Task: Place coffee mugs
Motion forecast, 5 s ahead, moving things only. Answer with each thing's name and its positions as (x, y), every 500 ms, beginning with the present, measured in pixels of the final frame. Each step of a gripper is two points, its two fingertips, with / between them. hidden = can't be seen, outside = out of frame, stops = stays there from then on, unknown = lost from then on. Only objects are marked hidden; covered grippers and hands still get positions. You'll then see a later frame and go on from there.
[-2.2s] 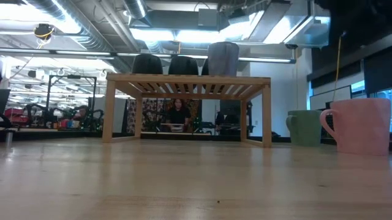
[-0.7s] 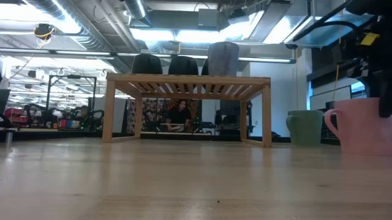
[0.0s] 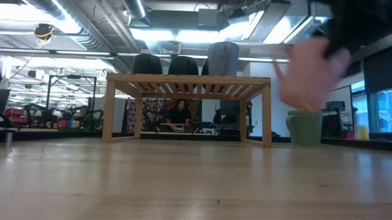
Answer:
pink mug: (312, 73) (249, 33) (221, 19) (218, 22) (209, 26) (178, 9) (178, 23) (181, 41) (178, 54) (185, 59) (186, 60)
robot's left gripper: outside outside (195, 1)/outside outside outside outside (169, 4)/(172, 3) (175, 25)/(178, 24) (170, 41)/(173, 41) (179, 56)/(183, 56) (182, 67)/(187, 66)
robot's right gripper: (321, 60)/(321, 60) (256, 14)/(256, 14) outside outside outside (277, 8)/(277, 16) (261, 3)/(264, 10) (263, 4)/(266, 11) stops

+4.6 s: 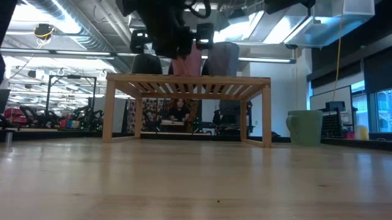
robot's left gripper: (180, 58)/(184, 58) (182, 66)/(187, 66) (181, 55)/(187, 55) (182, 53)/(188, 53) (180, 29)/(185, 29) (180, 26)/(185, 26) (171, 8)/(176, 8) outside (114, 10)/(116, 7) (107, 40)/(109, 38) (109, 38)/(111, 36)
robot's right gripper: (265, 3)/(267, 11) (265, 3)/(267, 11) (264, 2)/(266, 10) (264, 2)/(267, 10) (263, 2)/(266, 10) outside/(265, 8) outside/(266, 13) outside/(259, 13) outside/(233, 6) (175, 1)/(187, 22) (171, 33)/(183, 45)

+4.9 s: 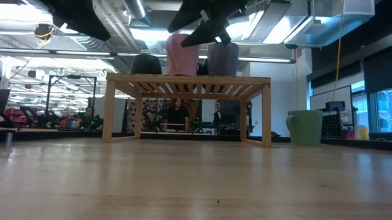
robot's left gripper: (108, 39)/(110, 37) (112, 33)/(115, 31) (113, 34)/(115, 31) (114, 32)/(116, 30) stops
robot's right gripper: (169, 30)/(182, 43) (168, 33)/(179, 44) (173, 47)/(184, 54) (182, 54)/(194, 57) (174, 42)/(186, 48) outside/(201, 4) (278, 36)/(290, 44) (296, 84)/(312, 85) (303, 107)/(320, 107) (311, 123)/(324, 121) (315, 120)/(315, 119)

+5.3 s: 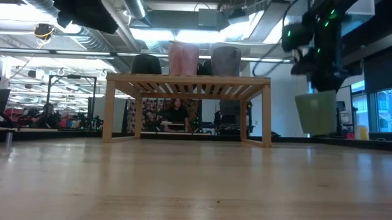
green mug: (317, 112) (279, 99) (241, 85) (221, 102) (200, 119) (200, 119) (200, 119) (200, 119) (204, 116) (202, 106) (169, 67)
robot's left gripper: (115, 31)/(117, 28) (114, 33)/(116, 29) (114, 32)/(117, 29) (115, 32)/(117, 28) (115, 32)/(117, 28) (147, 23)/(149, 13) (175, 11)/outside (177, 83)/(196, 73) (177, 121)/(196, 117) (185, 123)/(189, 122) (155, 22)/(158, 19)
robot's right gripper: (324, 106)/(325, 106) (315, 85)/(315, 85) (253, 85)/(253, 85) (218, 103)/(218, 103) (210, 102)/(220, 106) (269, 30)/(271, 38) outside/(386, 87) outside/(390, 88) outside/(391, 88) outside/(391, 87) (381, 81)/(370, 86)

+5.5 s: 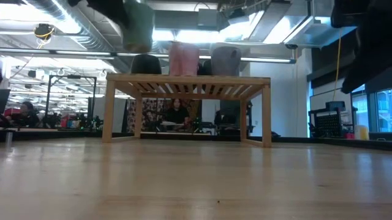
green mug: (137, 27) (141, 37) (144, 47) (148, 57) stops
robot's left gripper: (126, 25)/(128, 24) (135, 46)/(137, 46) (142, 55)/(144, 55) (141, 58)/(144, 58) (140, 58)/(148, 58) (141, 42)/(149, 41) (138, 4)/outside outside (90, 29)/(88, 27) (92, 26)/(90, 24) (91, 35)/(89, 33)
robot's right gripper: (342, 87)/(343, 92) (336, 90)/(338, 94) (342, 92)/(343, 96) (348, 94)/(346, 97) (350, 94)/(347, 97) (353, 95)/(350, 98) (349, 84)/(346, 90) outside outside (292, 7)/(289, 11) (308, 27)/(305, 31)

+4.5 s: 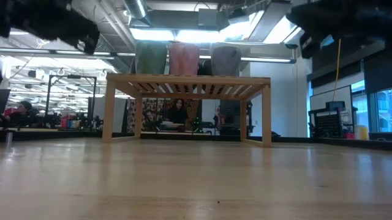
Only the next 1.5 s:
robot's left gripper: (92, 26)/(90, 24) (91, 35)/(89, 33) (87, 29)/(85, 28) (82, 29)/(80, 27)
robot's right gripper: (292, 7)/(289, 11) (308, 27)/(305, 31) (319, 30)/(316, 33) (325, 35)/(321, 38)

